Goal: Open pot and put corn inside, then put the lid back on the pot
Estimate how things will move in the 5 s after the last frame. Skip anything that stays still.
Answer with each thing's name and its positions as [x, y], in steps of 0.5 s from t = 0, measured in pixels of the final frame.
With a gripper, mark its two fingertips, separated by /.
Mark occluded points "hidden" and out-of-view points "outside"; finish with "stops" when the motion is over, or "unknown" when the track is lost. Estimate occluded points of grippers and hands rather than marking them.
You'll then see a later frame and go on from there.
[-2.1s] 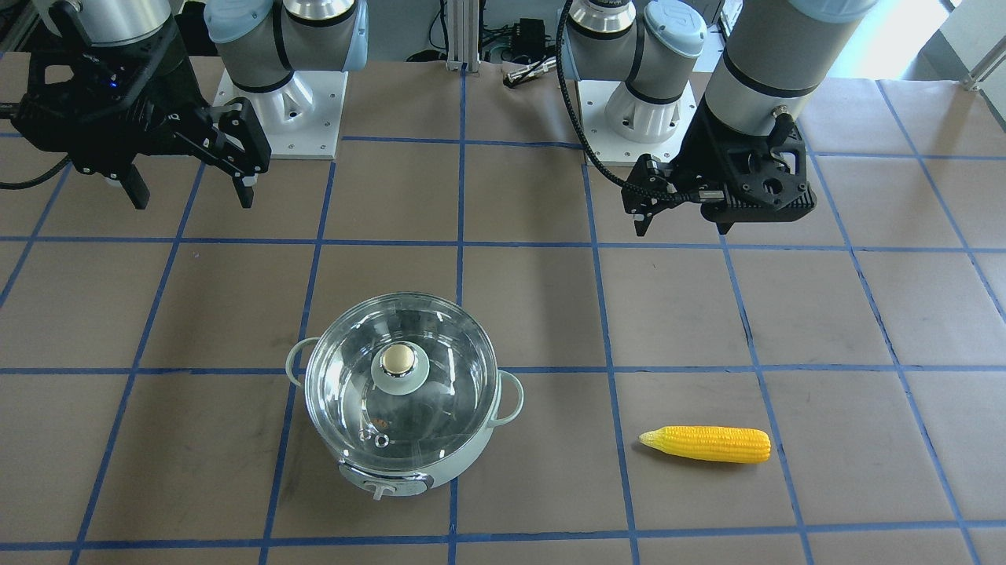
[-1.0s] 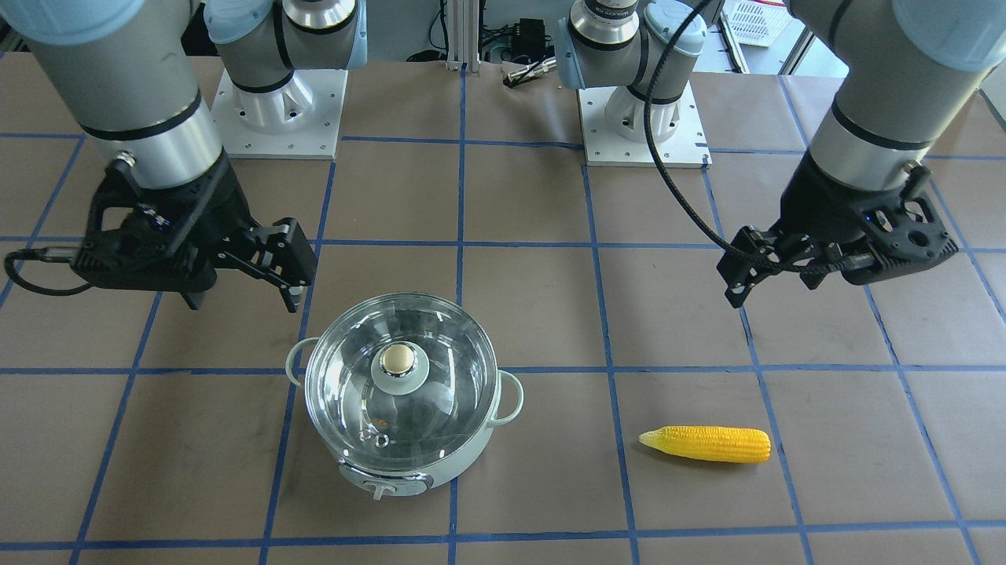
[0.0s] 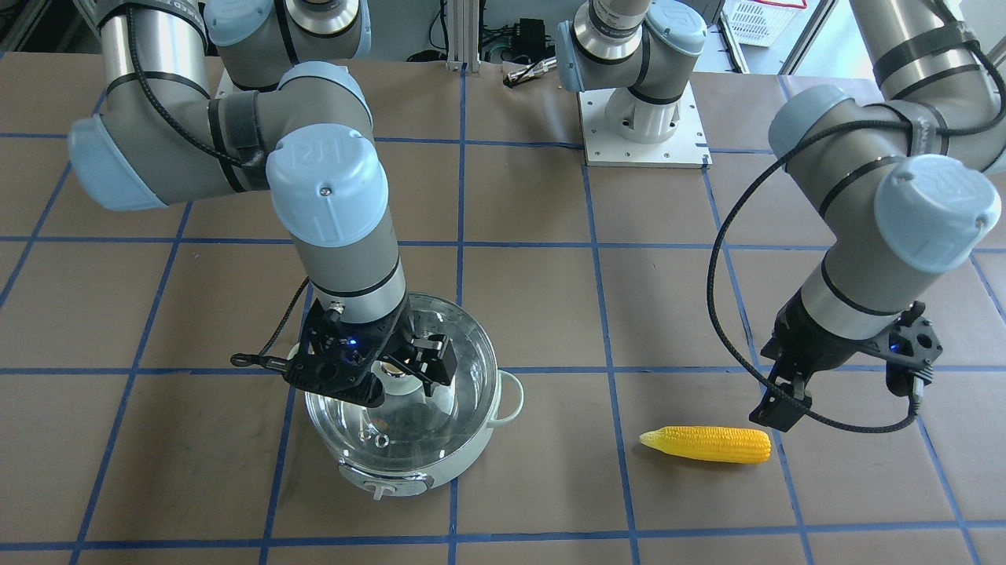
glass pot lid with knob: [401, 375] [403, 376] [406, 377] [403, 373] [390, 358] [359, 340] [234, 310] [109, 280] [16, 257] stops
yellow corn cob: [707, 444] [707, 444] [707, 444] [707, 444] [707, 444] [701, 441] [660, 420] [620, 399] [566, 378] [474, 360] [430, 361]
robot's left gripper: [770, 357]/[760, 417] [734, 380]/[732, 441] [720, 392]/[717, 452] [717, 397]/[718, 456] [718, 409]/[721, 469] [711, 423]/[713, 462] [724, 427]/[727, 456] [698, 401]/[704, 431] [563, 369]/[563, 392] [467, 346]/[464, 367] [434, 361]/[429, 381]
robot's right gripper: [425, 390]/[355, 372] [440, 385]/[371, 369] [433, 384]/[376, 371] [425, 380]/[390, 372] [427, 359]/[390, 355] [289, 297]/[245, 298] [90, 243]/[38, 249] [21, 242]/outside stops

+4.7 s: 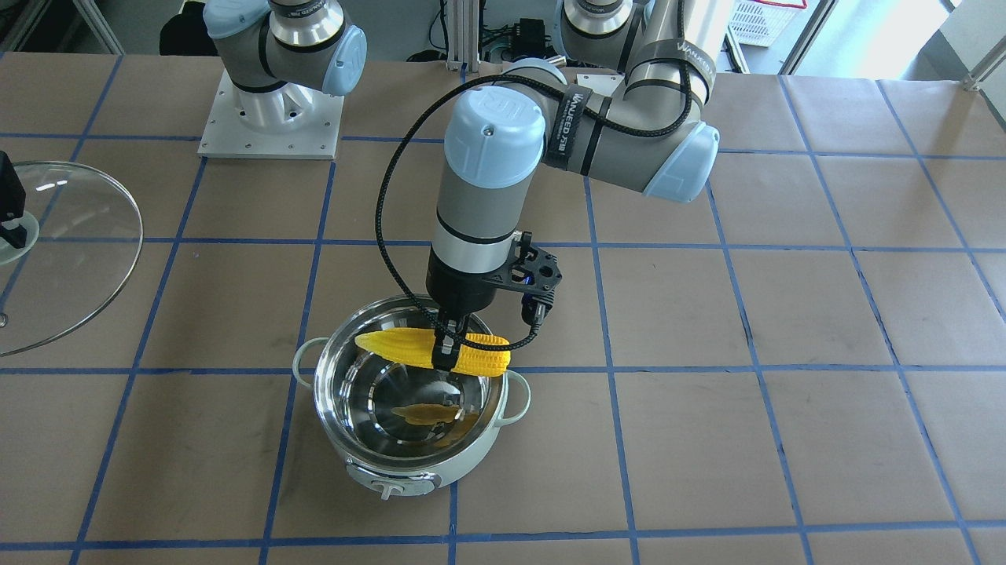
glass pot lid with knob: [16, 257] [16, 257] [16, 257] [59, 265] [133, 279] [229, 311] [342, 361] [398, 371] [411, 373] stops
yellow corn cob: [434, 352] [427, 368] [420, 385] [416, 393] stops
robot's left gripper: [446, 349]/[441, 370] [431, 371]/[425, 391] [433, 364]/[420, 408] [445, 355]/[414, 399] [534, 374]/[475, 404] [727, 386]/[659, 404] [802, 295]/[724, 312] [804, 253]/[725, 270] [768, 241]/[690, 254] [723, 244]/[650, 249] [695, 247]/[622, 240]
robot's right gripper: [17, 243]/outside [17, 243]/outside [17, 243]/outside [18, 243]/outside [98, 253]/[49, 255] [240, 298]/[195, 299] [357, 357]/[317, 355] [416, 376]/[379, 372] [425, 376]/[388, 373] stops

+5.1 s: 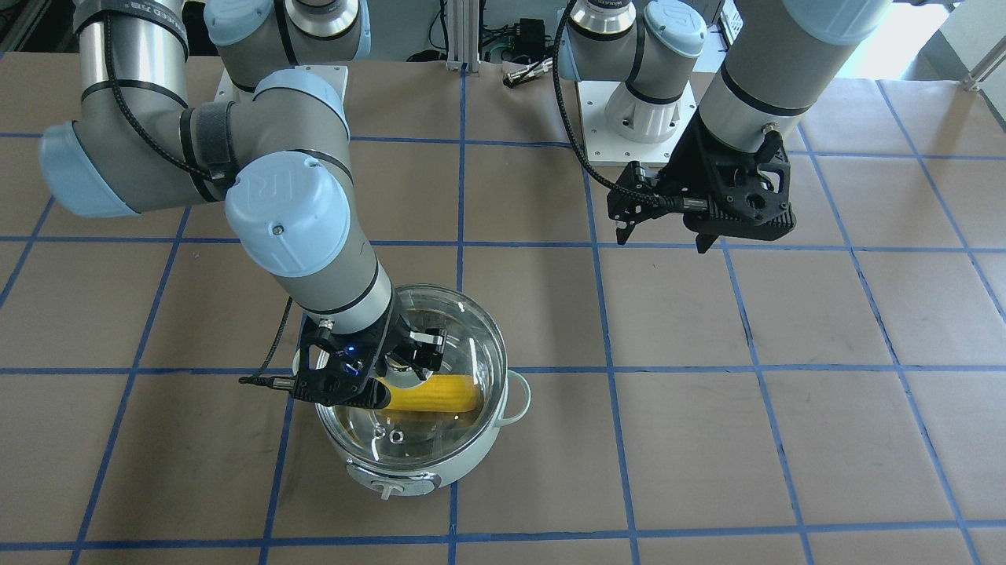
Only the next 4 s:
robot's right gripper: [424, 373]/[388, 370] [422, 372]/[387, 369] [428, 372]/[380, 368] [415, 338]/[342, 335] [291, 243]/[202, 245] [252, 205]/[158, 210] stops

